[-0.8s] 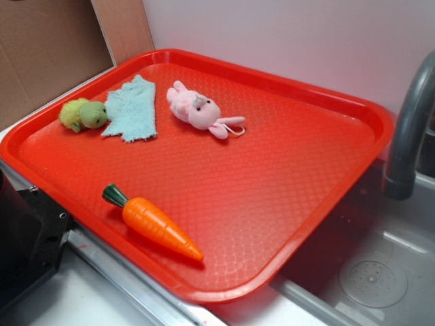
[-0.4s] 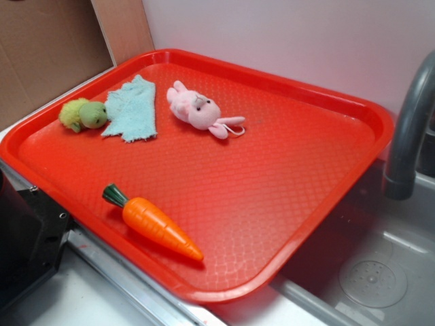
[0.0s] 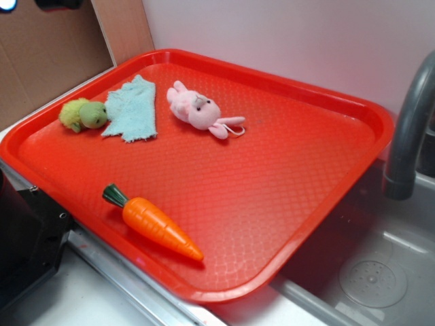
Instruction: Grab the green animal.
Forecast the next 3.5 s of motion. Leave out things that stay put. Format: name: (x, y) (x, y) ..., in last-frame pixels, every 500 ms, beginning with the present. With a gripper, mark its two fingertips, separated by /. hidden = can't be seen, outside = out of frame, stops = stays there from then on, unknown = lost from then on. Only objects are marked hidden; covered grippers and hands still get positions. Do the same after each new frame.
green plush turtle: (84, 115) (84, 115) (84, 115) (84, 115) (84, 114) (91, 92) (122, 43) (109, 24)
robot's right gripper: (9, 6)/(62, 1) (29, 50)/(87, 30) (55, 83)/(94, 53) (58, 119)/(82, 87) (68, 131)/(85, 108) (77, 99)/(98, 81) (105, 56)/(137, 46) (109, 31)/(141, 25)

